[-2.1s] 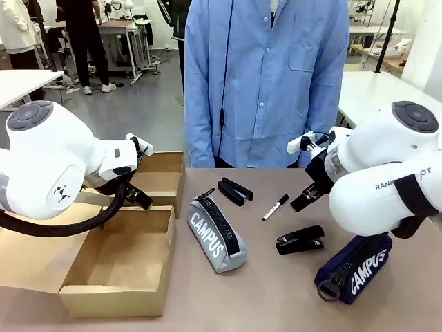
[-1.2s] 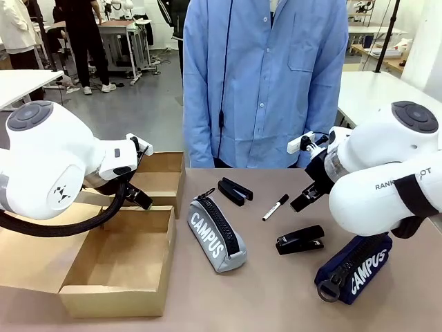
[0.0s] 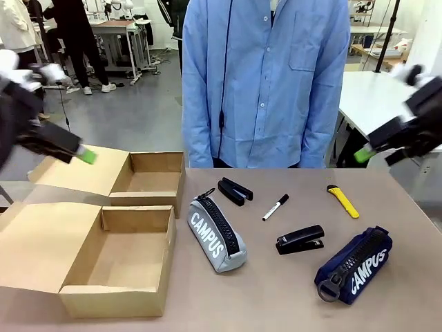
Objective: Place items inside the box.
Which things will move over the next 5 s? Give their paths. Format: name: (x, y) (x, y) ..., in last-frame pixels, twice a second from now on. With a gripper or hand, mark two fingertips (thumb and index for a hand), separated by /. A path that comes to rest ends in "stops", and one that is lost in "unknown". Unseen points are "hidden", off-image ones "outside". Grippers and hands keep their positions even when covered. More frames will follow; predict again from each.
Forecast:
navy CAMPUS pencil case: (354, 266) (354, 266) (354, 266) (354, 266) (353, 266) (353, 268) (305, 181) (227, 155) (154, 152) (141, 174) (143, 179)
hand on the left: outside outside outside outside outside outside (236, 144)/(229, 149) (196, 136)/(186, 140) (154, 134)/(140, 136) (145, 160)/(131, 159) (150, 175)/(130, 174)
hand on the right: outside outside outside (288, 149)/(290, 155) (312, 181)/(316, 196) (351, 235)/(360, 264) (311, 161)/(319, 173) (287, 144)/(289, 150) (276, 146)/(273, 151) (297, 165)/(300, 172) outside
robot's left gripper: (88, 163)/(69, 163) outside outside outside stops
robot's right gripper: (394, 163)/(366, 155) outside outside outside outside outside outside outside (427, 192)/(405, 167) (294, 229)/(261, 221) (295, 229)/(262, 223)

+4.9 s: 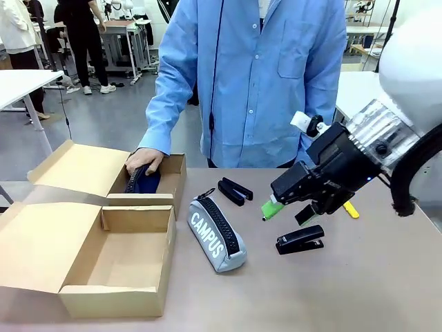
gray CAMPUS pencil case: (217, 233) (217, 233) (217, 233) (216, 233) (216, 234) (214, 235) (210, 240) (207, 246) (169, 248) (132, 251) (95, 254)
hand on the left: (147, 173)/(130, 174) (156, 166)/(134, 168) (173, 157)/(160, 167) (197, 171)/(190, 178) outside outside outside outside outside outside outside
robot's right gripper: (296, 225)/(264, 217) (261, 240)/(222, 245) (247, 228)/(213, 236) (237, 234)/(204, 242) (232, 240)/(209, 246) (223, 243)/(213, 245) (219, 243)/(215, 245) (212, 251)/(209, 252) (222, 283)/(218, 284) (185, 260)/(180, 260) (101, 259)/(97, 258)

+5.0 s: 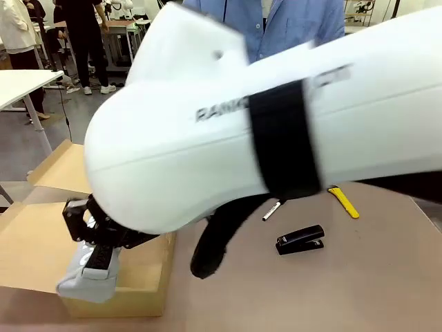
gray CAMPUS pencil case: (95, 254) (93, 252) (99, 243) (106, 258) (109, 255) stops
robot's right gripper: (101, 259)/(97, 258) (97, 255)/(93, 254) (102, 248)/(98, 247) (108, 263)/(104, 262) (109, 266)/(105, 265) (123, 268)/(92, 260) (121, 264)/(84, 252) (138, 252)/(94, 235) (146, 260)/(91, 225) (131, 262)/(76, 233) (198, 237)/(164, 189)

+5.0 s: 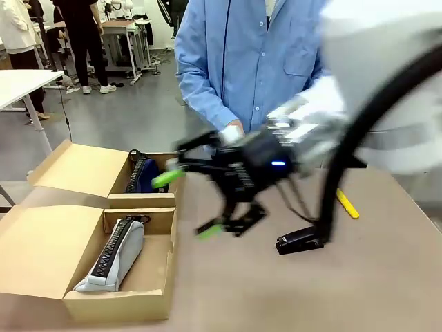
yellow utility knife: (343, 201) (343, 201) (343, 201) (343, 201) (343, 201) (343, 201) (343, 201) (343, 201) (343, 201) (343, 201) (292, 173)
hand on the left: (243, 137)/(238, 146) (195, 149)/(189, 160) (135, 166)/(127, 176) (162, 144)/(144, 156) (219, 149)/(215, 158) outside outside outside outside outside outside
hand on the right: outside outside outside outside outside outside outside outside (284, 169)/(288, 176) (333, 185)/(347, 188) (291, 162)/(296, 168)
robot's right gripper: (198, 237)/(164, 189) (223, 235)/(195, 184) (223, 235)/(195, 184) (236, 236)/(213, 183) (309, 201)/(297, 152) (414, 213)/(419, 164) (432, 225)/(441, 176) (427, 222)/(436, 173) (427, 225)/(435, 177) (389, 197)/(381, 180) outside

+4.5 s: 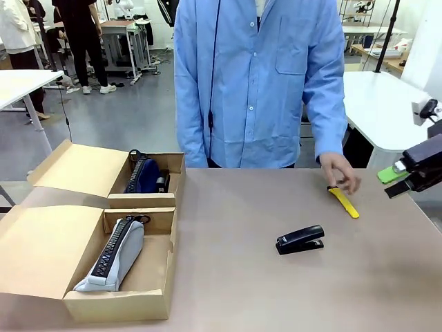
yellow utility knife: (343, 201) (292, 173) (241, 144) (207, 163) (172, 183) (174, 185) (174, 185) (174, 185) (174, 185) (174, 185) hidden
large black stapler: (300, 240) (300, 240) (300, 240) (300, 240) (300, 240) (300, 240) (300, 240) (300, 240) (302, 244) (303, 249) (316, 252)
cardboard box with hinged lid: (115, 178) (115, 178) (115, 178) (115, 178) (115, 178) (115, 178) (115, 178) (115, 178) (115, 178) (115, 178) (127, 178)
hand on the left: outside outside (238, 132)/(230, 147) (205, 153)/(197, 164) (172, 174)/(164, 181) (194, 158)/(183, 165) (202, 167)/(196, 176) outside outside (152, 148)/(137, 149) (164, 142)/(142, 147)
hand on the right: (333, 185)/(347, 188) (291, 162)/(296, 168) (250, 139)/(245, 147) outside outside outside outside outside outside (234, 139)/(230, 145) (213, 152)/(207, 161)
robot's right gripper: (389, 197)/(381, 180) outside outside (397, 217)/(407, 232) (329, 212)/(338, 232) (309, 207)/(317, 234) (298, 226)/(309, 255) (295, 237)/(305, 264) (298, 249)/(302, 259) (299, 252)/(301, 257) (306, 250)/(308, 259)

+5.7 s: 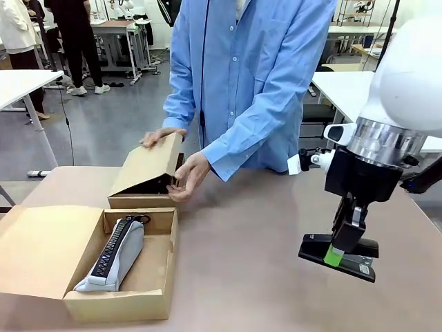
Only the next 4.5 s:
large black stapler: (339, 256) (311, 248) (249, 230) (249, 230) (249, 231) (214, 235) (149, 246) (130, 253) (136, 255) (142, 271)
hand on the left: (184, 133)/(150, 145) (184, 149)/(162, 152) (183, 154)/(172, 156) outside outside outside outside outside outside outside
hand on the right: (176, 176)/(168, 187) (167, 171)/(174, 185) (171, 178)/(173, 190) outside outside outside outside outside outside outside
robot's right gripper: (332, 254)/(330, 263) (294, 240)/(284, 241) (248, 228)/(235, 225) (251, 228)/(238, 225) (251, 228)/(238, 225) (224, 231)/(210, 228) (146, 241)/(131, 239) (131, 248)/(116, 247) (150, 242)/(109, 240) (152, 239)/(113, 235)

